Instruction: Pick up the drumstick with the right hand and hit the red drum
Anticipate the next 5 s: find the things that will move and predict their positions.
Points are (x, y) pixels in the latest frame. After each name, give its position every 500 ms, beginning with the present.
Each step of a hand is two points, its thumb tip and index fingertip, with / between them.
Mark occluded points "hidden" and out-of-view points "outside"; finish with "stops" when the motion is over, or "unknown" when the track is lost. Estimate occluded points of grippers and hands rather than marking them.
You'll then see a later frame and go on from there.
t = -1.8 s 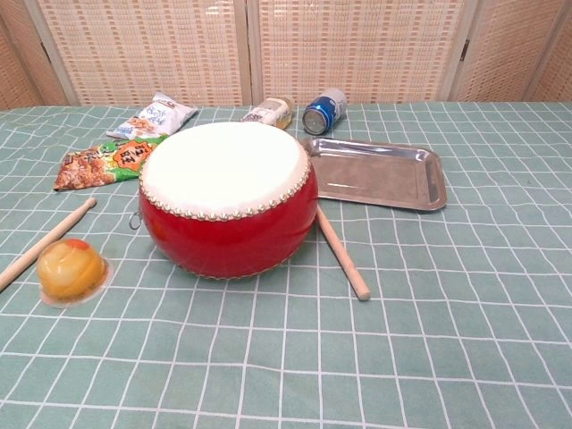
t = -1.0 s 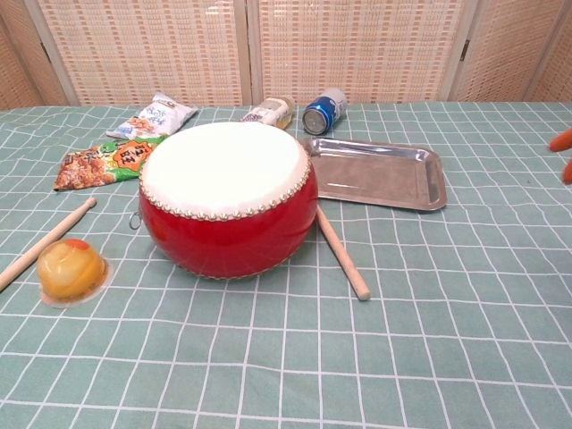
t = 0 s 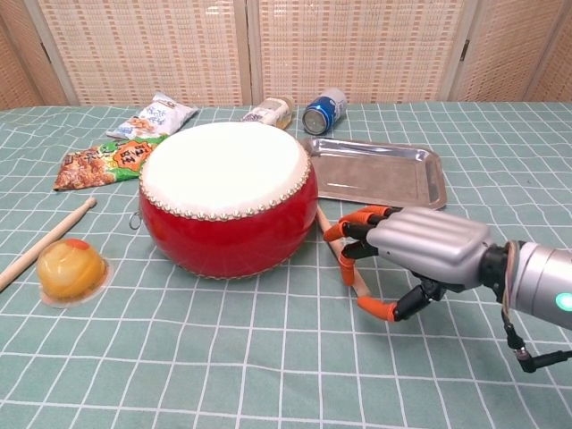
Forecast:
wooden drumstick: (334, 241) (341, 237) (361, 226) (365, 227) (364, 228) (366, 227) (410, 217) (440, 237) (449, 266) (450, 275) (448, 281)
right five-fingered robot hand: (359, 301)/(349, 283) (370, 298)/(361, 282) (439, 240)/(432, 223) (410, 244)/(417, 220) (392, 255)/(403, 232) (391, 251)/(404, 243) (454, 239)/(467, 230) (492, 235)/(495, 226) (496, 254)/(472, 228) (456, 292)/(431, 262) (433, 296)/(426, 277)

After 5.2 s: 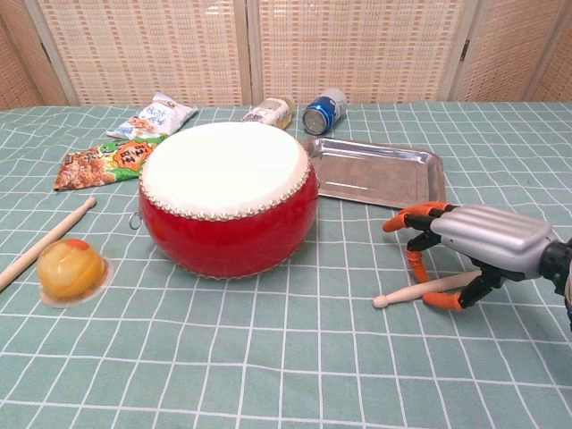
wooden drumstick: (448, 283) (443, 240) (467, 166) (457, 163) (451, 166) (467, 173) (479, 178) (502, 187) (515, 205) (485, 193) (462, 190)
right five-fingered robot hand: (425, 298)/(424, 282) (420, 235)/(421, 223) (470, 129)/(456, 117) (467, 127)/(451, 131) (466, 139)/(445, 135) (475, 145)/(452, 139) (474, 163)/(449, 156) (474, 186)/(455, 186) (459, 208)/(447, 215) (435, 211)/(435, 220) (425, 211)/(436, 218)

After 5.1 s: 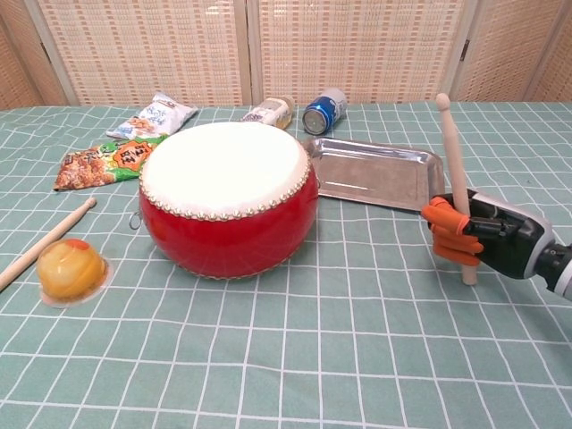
wooden drumstick: (459, 190) (475, 178) (475, 164) (430, 122) (364, 105) (314, 106) (299, 74) (313, 90) (311, 85) (308, 79) (316, 103)
right five-fingered robot hand: (424, 211)/(437, 218) (433, 193)/(453, 207) (434, 186)/(459, 197) (406, 147)/(435, 144) (365, 121)/(382, 113) (321, 121)/(335, 112) (307, 91)/(324, 84) (318, 102)/(333, 96) (318, 98)/(334, 92) (315, 92)/(332, 88) (321, 114)/(336, 108)

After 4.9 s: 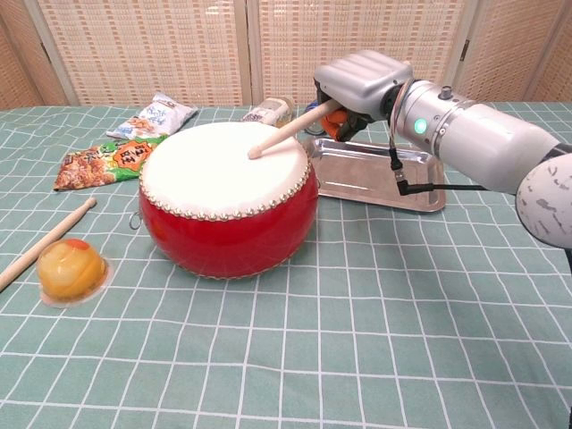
wooden drumstick: (319, 113) (304, 65) (313, 92) (316, 97) (337, 69) (392, 109) (383, 140) (377, 163) stops
right five-fingered robot hand: (324, 122)/(338, 116) (310, 81)/(330, 78) (316, 103)/(333, 98) (319, 108)/(336, 104) (340, 84)/(357, 80) (398, 125)/(410, 120) (384, 154)/(389, 138) (370, 156)/(367, 126) (371, 141)/(366, 110) outside outside

